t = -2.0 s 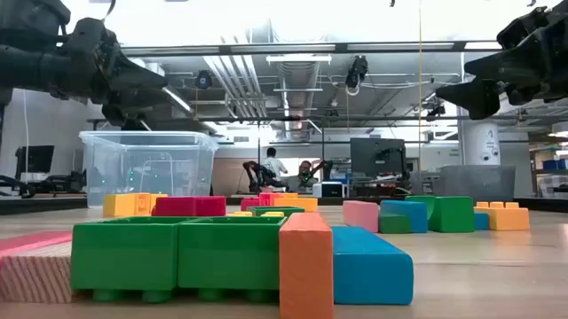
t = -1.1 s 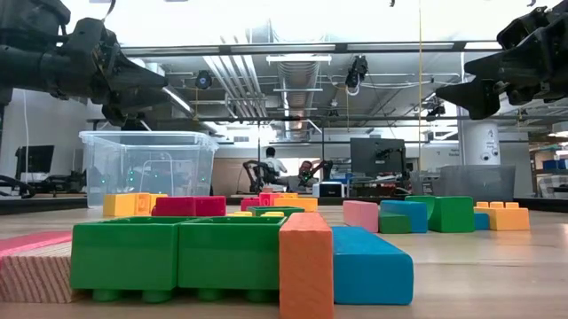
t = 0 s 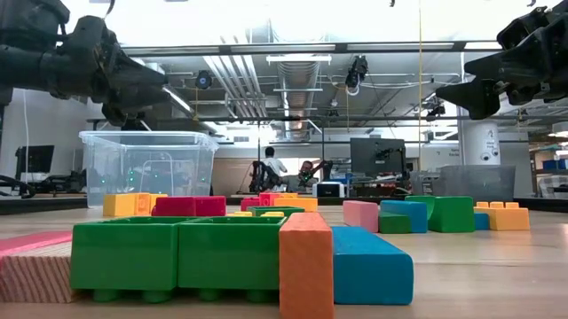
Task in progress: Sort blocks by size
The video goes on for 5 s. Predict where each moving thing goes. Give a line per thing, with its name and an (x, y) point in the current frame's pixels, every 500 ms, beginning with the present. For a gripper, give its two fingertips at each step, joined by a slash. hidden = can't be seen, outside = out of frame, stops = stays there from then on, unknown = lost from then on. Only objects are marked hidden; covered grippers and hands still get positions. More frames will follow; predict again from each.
left gripper: (169, 81)/(169, 96) (151, 134)/(160, 145) (147, 108)/(162, 123) (144, 82)/(164, 100) (161, 50)/(174, 62) (178, 19)/(184, 24) (187, 0)/(194, 6) (166, 48)/(178, 55) (131, 135)/(139, 133) (123, 159)/(125, 157) (120, 173)/(106, 167)
right gripper: (464, 67)/(435, 92) (464, 66)/(435, 91) (443, 65)/(422, 90) (422, 64)/(409, 89) (418, 64)/(406, 91) (415, 64)/(404, 93) (404, 52)/(394, 85) (388, 34)/(380, 72) (384, 39)/(379, 76) (383, 46)/(380, 79) (382, 46)/(380, 80)

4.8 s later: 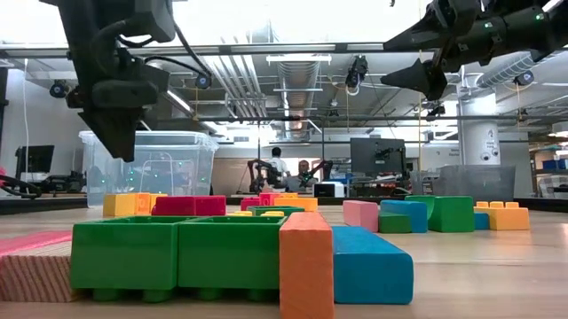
yellow cube block: (118, 206) (118, 206) (118, 206) (118, 206) (118, 206) (119, 206) (120, 204) (215, 124) (271, 63) (211, 80) (148, 130)
left gripper: (130, 162)/(117, 158) (105, 190)/(91, 180) (115, 194)/(100, 185) (125, 199)/(109, 189) (130, 208)/(113, 197) (128, 216)/(113, 206) (128, 214)/(118, 209) (220, 128)/(213, 124) (278, 65)/(270, 67) (218, 84)/(208, 83) (157, 131)/(138, 131)
right gripper: (382, 46)/(380, 80) (382, 46)/(380, 80) (383, 47)/(380, 81) (383, 49)/(381, 82) (383, 50)/(381, 83) (383, 50)/(381, 83) (383, 50)/(381, 83) (384, 47)/(381, 80) (384, 16)/(377, 53) (383, 0)/(375, 38) (374, 17)/(368, 54)

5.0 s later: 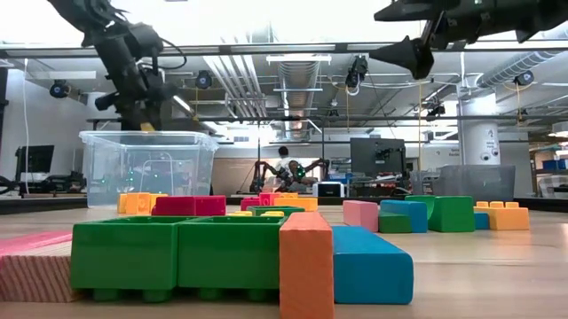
yellow cube block: (148, 130) (156, 187) (157, 198) stops
long orange block: (296, 206) (296, 206) (296, 206) (296, 206) (296, 206) (296, 206) (296, 206) (296, 206) (295, 206) (295, 206) (346, 159)
left gripper: (157, 131)/(138, 131) (172, 115)/(156, 118) (178, 86)/(170, 95) (183, 59)/(182, 74) (185, 60)/(182, 72) (184, 65)/(180, 75) (182, 69)/(177, 79) stops
right gripper: (374, 17)/(368, 54) (368, 27)/(364, 63) (366, 28)/(363, 65) (361, 32)/(361, 68) (348, 67)/(363, 88) (319, 105)/(335, 119) (293, 168)/(291, 172) (296, 205)/(291, 199) (298, 210)/(294, 204) (298, 210)/(294, 205) (348, 162)/(353, 158)

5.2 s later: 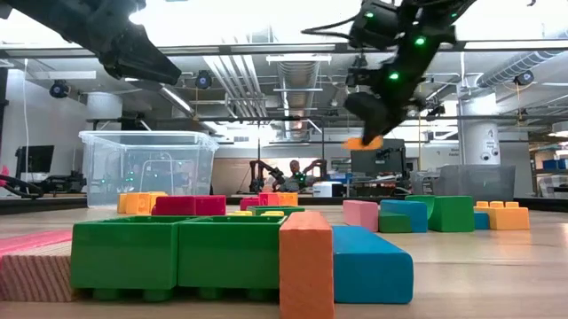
long orange block: (363, 144) (436, 145) hidden hidden hidden hidden hidden hidden hidden hidden hidden
orange cube block: (288, 201) (288, 201) (288, 201) (288, 201) (288, 201) (288, 201) (288, 201) (288, 201) (288, 201) (287, 195) (279, 153)
left gripper: (182, 74)/(177, 82) (182, 73)/(177, 82) (183, 73)/(177, 81) (184, 73)/(179, 82) (196, 81)/(192, 88) (208, 90)/(204, 95) (216, 92)/(211, 97) (216, 91)/(211, 96) (216, 90)/(211, 96) (217, 88)/(212, 95) (221, 87)/(216, 93)
right gripper: (365, 146)/(373, 142) (429, 148)/(448, 142) (421, 148)/(440, 146) (383, 134)/(395, 135) (363, 139)/(372, 140) (343, 143)/(350, 145) (296, 169)/(300, 172) (287, 195)/(274, 186) (286, 197)/(274, 188) (285, 202)/(282, 196) (277, 160)/(276, 157)

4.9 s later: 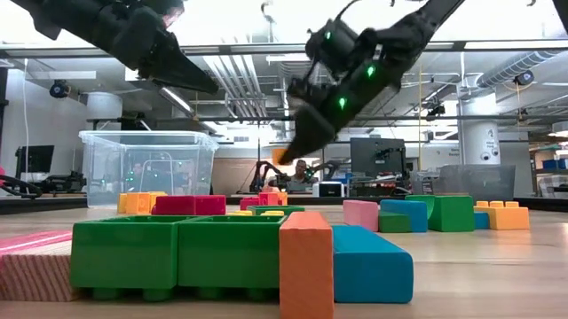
orange cube block: (282, 157) (260, 126) (246, 106) (245, 104) (245, 102) (231, 97) (193, 126) (153, 171) (159, 190) (158, 196) (156, 199)
left gripper: (218, 87)/(214, 93) (237, 89)/(229, 94) (248, 97)/(240, 98) (248, 104)/(243, 102) (248, 99)/(243, 99) (230, 96)/(226, 94) (195, 110)/(186, 109) (162, 131)/(149, 131) (167, 133)/(173, 127) (174, 134)/(181, 128) (180, 135)/(184, 131)
right gripper: (280, 164)/(279, 160) (257, 133)/(259, 133) (242, 114)/(247, 115) (241, 112)/(246, 113) (241, 110)/(246, 111) (256, 109)/(261, 110) (264, 114)/(269, 116) (264, 121)/(271, 124) (267, 125)/(274, 128) (269, 131)/(276, 134) (271, 138)/(278, 141)

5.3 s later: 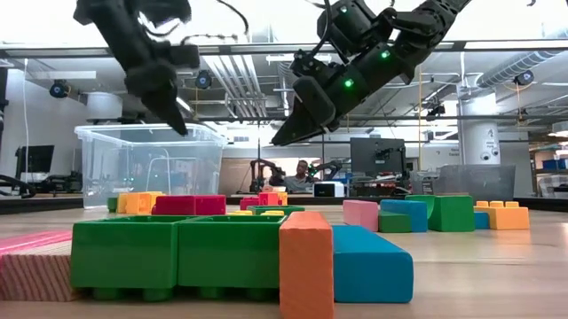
yellow-orange small block: (138, 204) (138, 204) (138, 204) (138, 204) (138, 204) (138, 204) (147, 202) (155, 201) (229, 202) (233, 203) (233, 203)
left gripper: (184, 136)/(186, 132) (161, 135)/(164, 131) (138, 134)/(143, 130) (122, 138)/(125, 134) (132, 161)/(126, 157) (142, 185)/(127, 180) (144, 192)/(131, 188) (145, 199)/(134, 195) (145, 200)/(139, 198) (154, 152)/(153, 149) (161, 94)/(166, 90)
right gripper: (272, 142)/(279, 144) (272, 143)/(279, 146) (273, 144)/(280, 147) (273, 144)/(280, 148) (273, 144)/(280, 148) (272, 144)/(280, 148) (272, 144)/(280, 148) (272, 144)/(280, 148) (272, 144)/(280, 148) (252, 160)/(262, 160) (225, 179)/(240, 175)

